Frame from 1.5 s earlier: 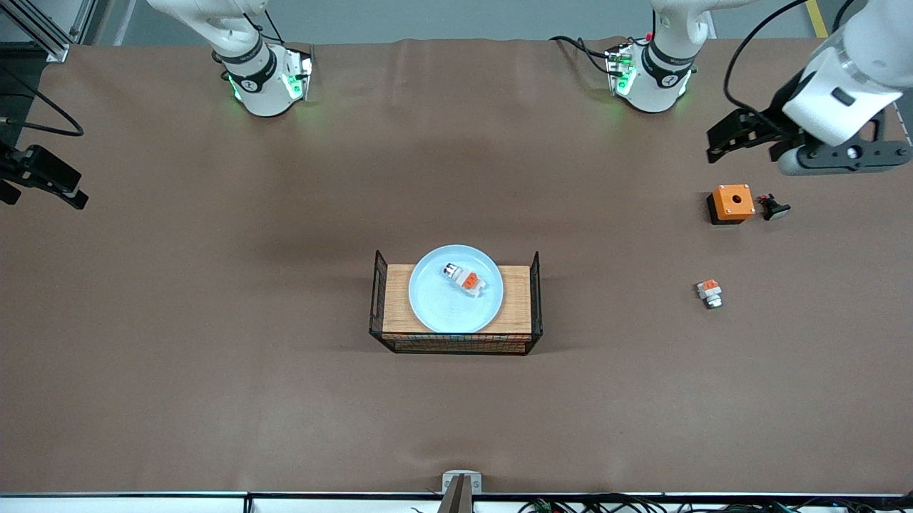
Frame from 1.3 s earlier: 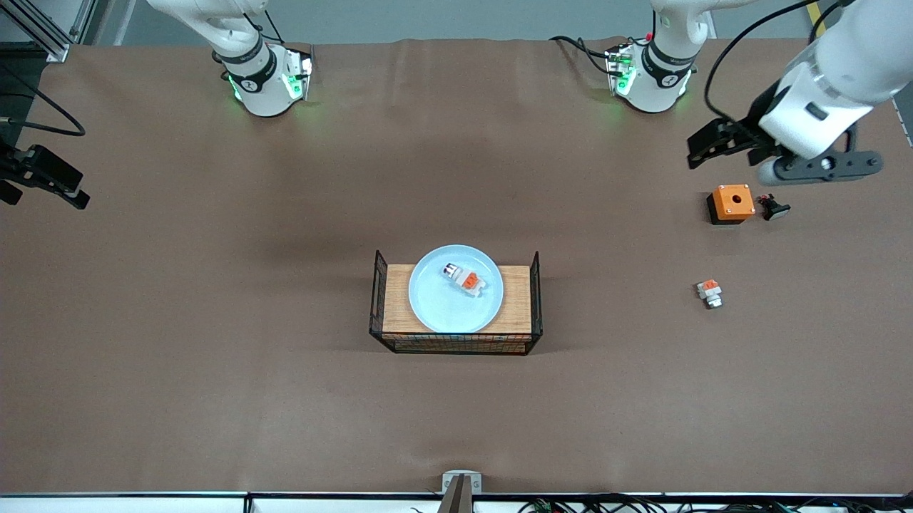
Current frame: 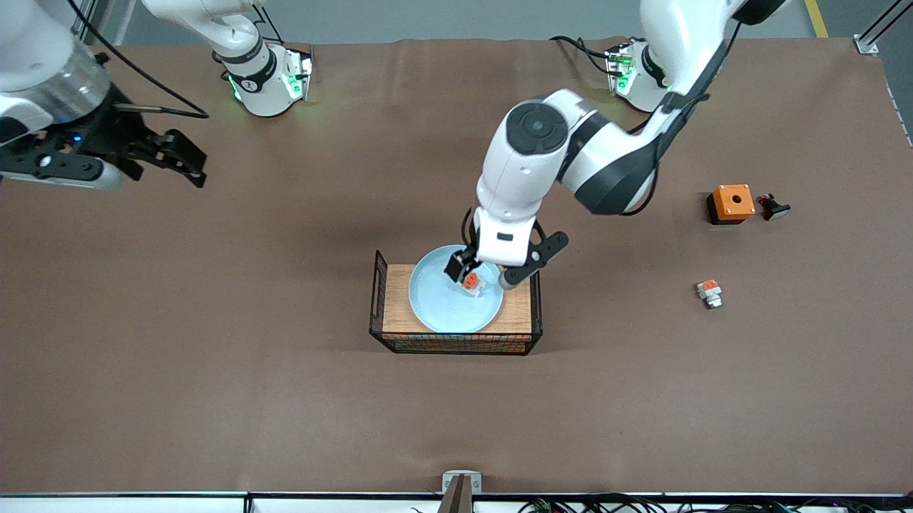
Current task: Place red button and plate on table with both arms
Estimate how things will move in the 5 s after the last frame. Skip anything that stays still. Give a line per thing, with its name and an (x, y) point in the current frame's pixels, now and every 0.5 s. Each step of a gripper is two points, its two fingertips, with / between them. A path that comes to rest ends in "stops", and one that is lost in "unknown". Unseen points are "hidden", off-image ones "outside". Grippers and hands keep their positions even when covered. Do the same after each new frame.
red and white push button: (464, 279) (464, 279) (464, 279) (464, 281) (464, 283) (495, 282) (577, 278) (659, 275) (700, 280) (713, 289) (744, 292)
robot's left gripper: (460, 277)/(495, 252) (456, 294)/(488, 271) (458, 287)/(487, 262) (452, 292)/(477, 269) (453, 289)/(469, 274) (462, 297)/(476, 284) (507, 283)/(522, 268) (636, 275)/(654, 260) (719, 283)/(738, 272) (712, 292)/(728, 283) (734, 296)/(749, 290)
robot's right gripper: (143, 176)/(201, 182) (221, 156)/(275, 169) (223, 161)/(277, 175) (223, 162)/(277, 176) (225, 163)/(278, 178) (232, 162)/(285, 177) (308, 165)/(353, 188) (405, 181)/(432, 215) (425, 209)/(442, 246) (437, 233)/(450, 268) (436, 242)/(447, 272)

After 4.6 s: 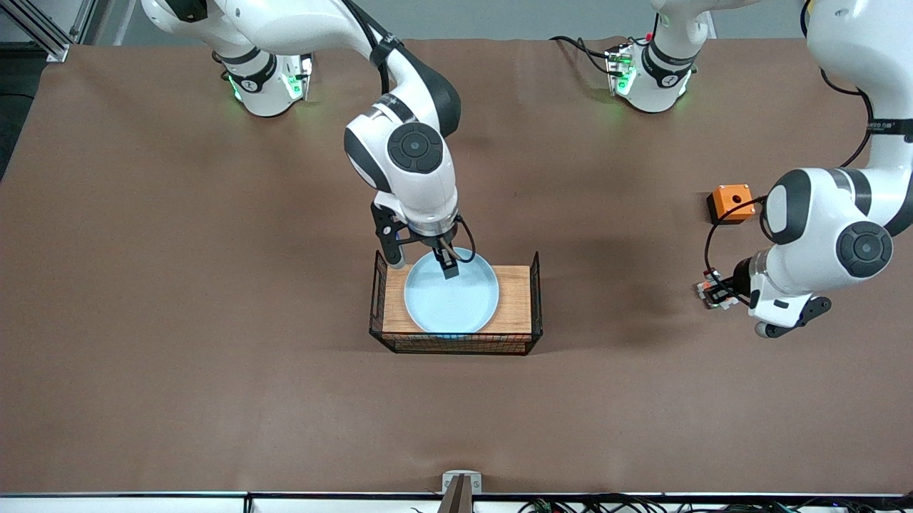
red and white push button: (716, 291) (747, 292) (756, 291) (750, 290) stops
light blue plate: (451, 291) (451, 291) (454, 291) (465, 292) (467, 291) (464, 286) (443, 266) (380, 212) (281, 208) (190, 250) (182, 287)
robot's left gripper: (710, 294)/(725, 285) (739, 294)/(754, 288) (748, 293)/(763, 289) (741, 294)/(761, 289) (751, 281)/(790, 271) (775, 267)/(821, 256) (823, 251)/(878, 238) (853, 240)/(912, 225) (842, 190)/(911, 177) (809, 169)/(874, 158) (796, 169)/(860, 161)
robot's right gripper: (437, 237)/(449, 271) (436, 243)/(447, 273) (436, 248)/(445, 272) (442, 255)/(445, 263) (447, 257)/(448, 258) (446, 251)/(447, 252) (432, 225)/(433, 226) (365, 161)/(366, 162) (216, 169)/(217, 170) (126, 245)/(127, 245) (129, 289)/(130, 289)

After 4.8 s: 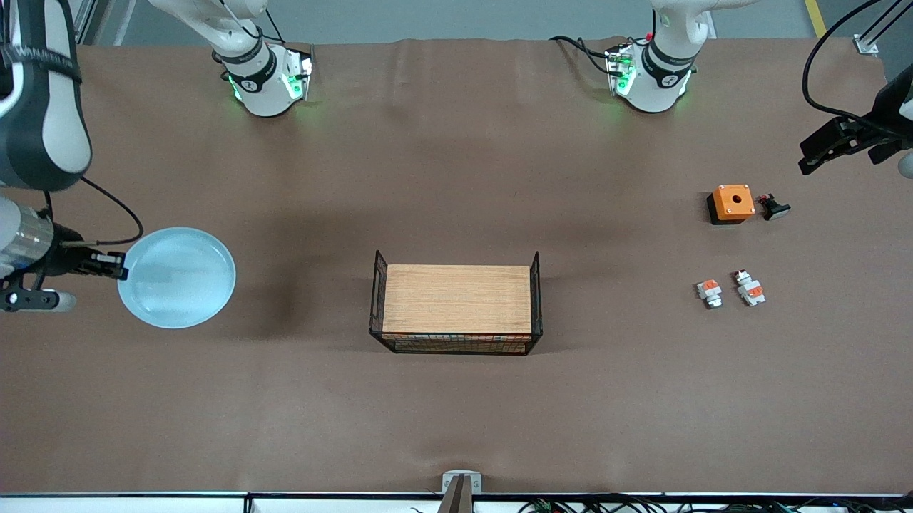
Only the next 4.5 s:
light blue plate: (177, 278) (188, 297) (211, 300) (214, 305) stops
robot's left gripper: (804, 170)/(868, 160) (775, 168)/(838, 163) (770, 168)/(832, 163) (770, 168)/(832, 164) stops
robot's right gripper: (123, 275)/(124, 275) (141, 297)/(142, 297) (170, 300)/(171, 300) (173, 307)/(176, 307) (146, 309)/(175, 308) (128, 291)/(169, 290) (124, 246)/(175, 246) (115, 229)/(169, 228) (74, 199)/(133, 200) (66, 178)/(126, 179)

